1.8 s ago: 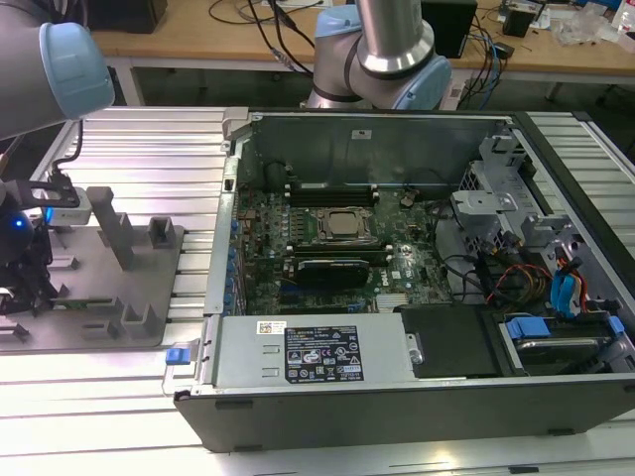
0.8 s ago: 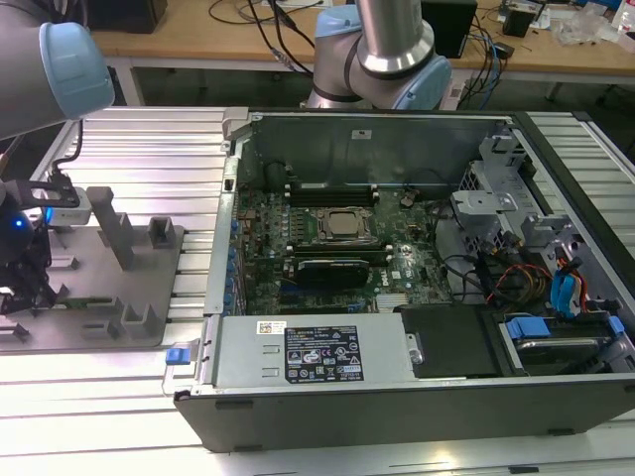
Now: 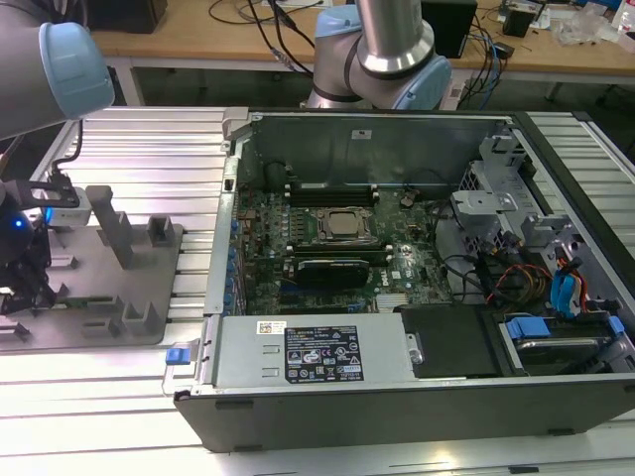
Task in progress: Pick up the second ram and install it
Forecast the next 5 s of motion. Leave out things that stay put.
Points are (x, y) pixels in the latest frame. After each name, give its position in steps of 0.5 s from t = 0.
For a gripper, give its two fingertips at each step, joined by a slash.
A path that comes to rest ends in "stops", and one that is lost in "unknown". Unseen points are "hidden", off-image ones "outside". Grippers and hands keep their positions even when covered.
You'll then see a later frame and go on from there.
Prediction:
green RAM stick: (56, 301) (56, 301) (56, 301) (56, 301) (53, 297) (50, 293) (47, 289) (43, 284) (40, 279) (34, 270) (30, 261)
gripper: (46, 317)/(46, 318) (46, 318)/(46, 318) (46, 318)/(46, 318) (46, 318)/(46, 318) (44, 315)/(44, 315) (40, 311)/(40, 311) (35, 305)/(35, 305) (30, 299)/(30, 299) (25, 293)/(25, 293) (18, 285)/(18, 285) (11, 277)/(11, 277)

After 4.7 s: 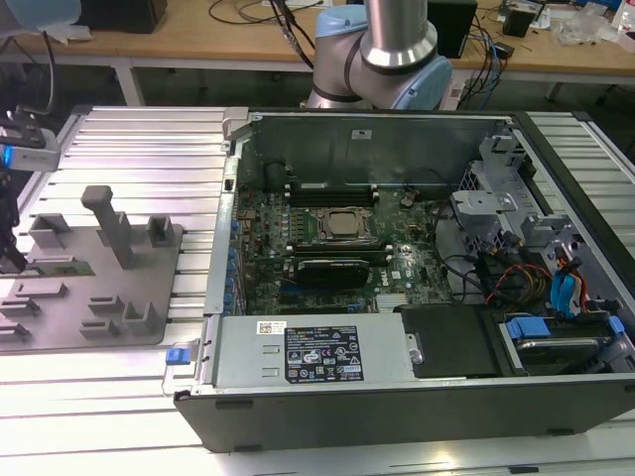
green RAM stick: (33, 269) (29, 256) (27, 242) (25, 229) (23, 219) (21, 209) (19, 198) (17, 184) (13, 171) (10, 160) (8, 150)
gripper: (16, 283)/(16, 283) (8, 274)/(8, 274) outside outside outside outside outside outside outside outside outside

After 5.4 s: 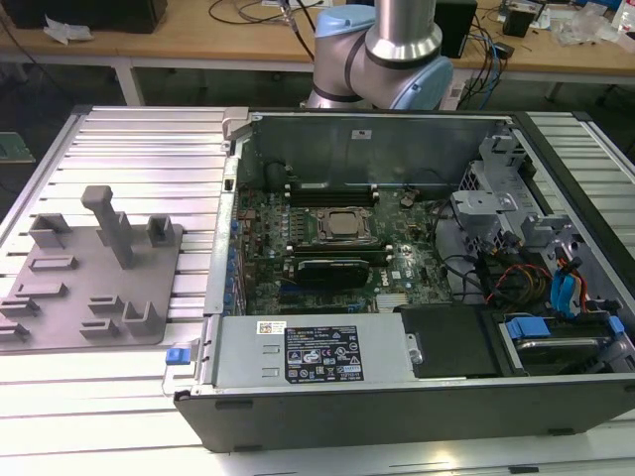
green RAM stick: (13, 148) (23, 148) (30, 148) (35, 148) (67, 148) (98, 148) (130, 148) (162, 149) (193, 149) (225, 150) (258, 151)
gripper: outside outside outside (14, 165)/(14, 165) (48, 165)/(48, 165) (86, 165)/(86, 165) (127, 165)/(127, 165) (148, 165)/(148, 165) (182, 165)/(182, 165) (210, 165)/(210, 165) (246, 165)/(246, 165)

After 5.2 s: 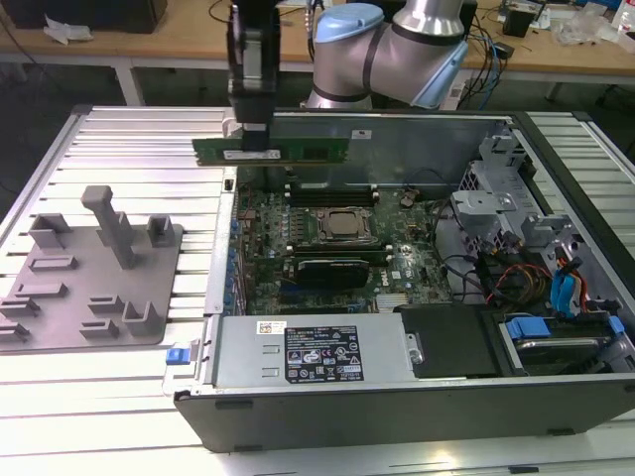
green RAM stick: (271, 152) (294, 153) (317, 154) (326, 152) (324, 148) (323, 145) (331, 153) (341, 165) (347, 176) (346, 185) (344, 190)
gripper: (256, 166)/(256, 166) (294, 168)/(294, 168) (313, 169)/(313, 169) (312, 166)/(312, 166) (311, 158)/(311, 158) (309, 154)/(309, 154) (311, 164)/(311, 164) (328, 176)/(328, 176) (335, 186)/(335, 186) (334, 195)/(334, 195) (332, 201)/(332, 201)

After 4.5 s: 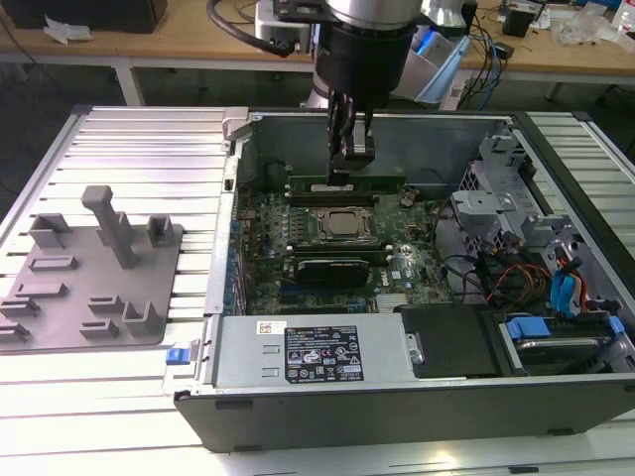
green RAM stick: (346, 185) (344, 190) (343, 195) (343, 200) (342, 205) (342, 211) (341, 216) (341, 220) (341, 222) (341, 225) (340, 228)
gripper: (334, 195)/(334, 195) (332, 201)/(332, 201) (331, 205)/(331, 205) (331, 209)/(331, 209) (330, 216)/(330, 216) (329, 225)/(329, 225) (328, 227)/(328, 227) (327, 232)/(327, 232) (326, 234)/(326, 234) stops

